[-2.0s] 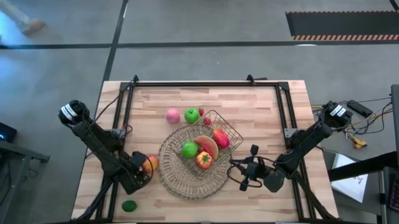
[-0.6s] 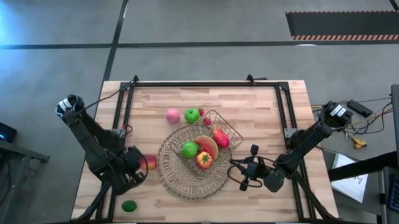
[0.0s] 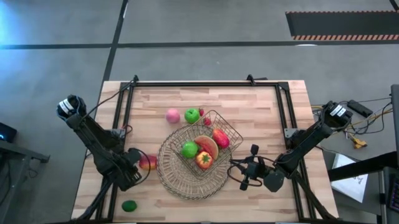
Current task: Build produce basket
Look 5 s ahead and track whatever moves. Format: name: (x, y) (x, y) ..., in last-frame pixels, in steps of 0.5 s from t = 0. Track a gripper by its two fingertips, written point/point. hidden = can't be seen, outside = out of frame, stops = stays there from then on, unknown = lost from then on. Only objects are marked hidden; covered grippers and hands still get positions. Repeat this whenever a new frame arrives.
red-yellow mango: (148, 162) (148, 162) (154, 160) (165, 154) (183, 142) (201, 130) (208, 126) stops
robot's left gripper: (131, 163)/(135, 168) (136, 160)/(138, 163) (142, 164)/(142, 164) (163, 152)/(163, 152) (196, 118)/(196, 118) (201, 116)/(201, 117) (204, 113)/(204, 119) (189, 129)/(190, 138) (152, 173)/(152, 182) (129, 184)/(132, 193) (127, 196)/(129, 211)

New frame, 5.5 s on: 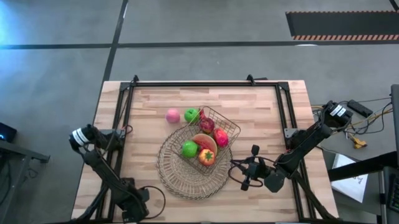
dark green avocado: hidden hidden hidden (193, 151) (195, 159) stops
robot's left gripper: (128, 198)/(129, 213) (136, 193)/(135, 201) (180, 161)/(179, 171) (201, 143)/(200, 151) (200, 154)/(199, 163) (192, 142)/(190, 153) (168, 108)/(173, 117) (171, 104)/(177, 112) (168, 110)/(175, 118) (167, 109)/(174, 118) (171, 104)/(179, 112)

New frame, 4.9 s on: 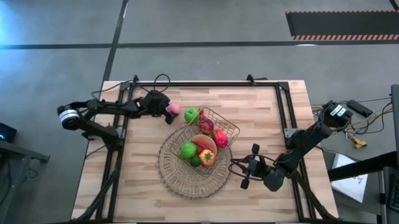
pink peach: (173, 110) (174, 109) (178, 113) (187, 126) (198, 143) (201, 147) (201, 149) (202, 148) (202, 146) (204, 143) (208, 139)
robot's left gripper: (170, 105)/(178, 113) (173, 106)/(179, 113) (178, 101)/(182, 109) (186, 124)/(182, 137) (201, 134)/(199, 149) (203, 138)/(202, 153) (203, 139)/(202, 153) (203, 139)/(202, 153) (203, 137)/(202, 151) (203, 137)/(202, 153) (196, 130)/(199, 148)
robot's right gripper: (231, 160)/(231, 160) (231, 160)/(231, 160) (231, 160)/(231, 160) (218, 161)/(218, 161) (208, 158)/(210, 147) (205, 158)/(208, 141) (200, 157)/(203, 140) (201, 154)/(203, 140) (203, 152)/(206, 139) (202, 152)/(205, 139) (209, 144)/(213, 132)

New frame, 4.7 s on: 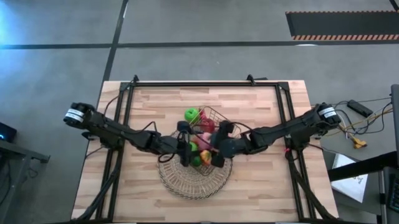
robot's left gripper: (202, 133)/(202, 149) (188, 134)/(193, 153) (178, 139)/(183, 156) (176, 138)/(182, 154) (175, 137)/(182, 153) (168, 120)/(176, 133) (186, 107)/(189, 116) (192, 109)/(194, 115) (191, 110)/(192, 113) (192, 107)/(192, 107) (190, 106)/(190, 107)
robot's right gripper: (205, 147)/(209, 135) (209, 144)/(213, 133) (202, 147)/(205, 137) (200, 151)/(202, 139) (200, 145)/(203, 131) (217, 149)/(224, 133) (226, 159)/(235, 144) (227, 158)/(236, 144) (227, 158)/(235, 144) (227, 160)/(236, 145) (229, 161)/(237, 147)

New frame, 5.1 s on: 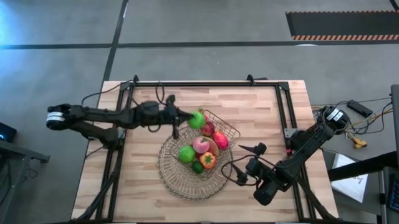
green apple: (196, 120) (203, 131) (210, 141) (216, 150) stops
robot's left gripper: (192, 113)/(192, 113) (216, 138)/(216, 138) (217, 143)/(217, 143) (217, 140)/(216, 147) (196, 139)/(196, 149) (171, 119)/(176, 125) (165, 111)/(170, 115) (167, 108)/(173, 113) stops
robot's right gripper: (229, 161)/(238, 146) (230, 164)/(239, 149) (232, 167)/(240, 152) (232, 167)/(240, 152) (226, 158)/(234, 143) (229, 113)/(236, 101) (213, 103)/(217, 94) (197, 105)/(199, 97) (198, 110)/(200, 103) (204, 108)/(205, 107) (210, 103)/(210, 103)

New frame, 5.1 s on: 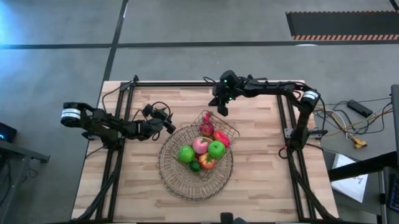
red-yellow mango: (206, 129) (204, 134) (201, 145) stops
dark green avocado: (195, 166) (192, 172) (186, 183) (186, 183) (186, 183) (186, 183) (186, 183) (186, 183) (185, 182) stops
pink peach: (201, 146) (198, 150) (193, 161) stops
green apple: (216, 149) (214, 154) (209, 167) stops
bright red strawberry: (206, 119) (206, 121) (205, 121) (204, 119) (200, 117) (190, 111) (189, 109) (191, 109) (194, 111) (204, 116) (219, 126)
rectangular wire basket: (204, 145) (202, 150) (198, 162) stops
bumpy green guava: (186, 154) (184, 159) (178, 169) (178, 169) (178, 169) (178, 169) (178, 169) (178, 169) (178, 168) stops
watermelon slice: (206, 147) (204, 151) (199, 162) stops
pink-red dragon fruit: (221, 139) (219, 144) (216, 156) stops
orange-red tomato: (207, 161) (204, 166) (198, 178) stops
robot's right gripper: (209, 103)/(209, 103) (204, 119)/(202, 114) (202, 124)/(200, 117) (200, 123)/(199, 116) (199, 118)/(199, 117) (198, 103)/(198, 103) (199, 109)/(199, 109) (191, 110)/(191, 105) (187, 105)/(189, 100) (188, 104)/(189, 103) (198, 102)/(198, 102)

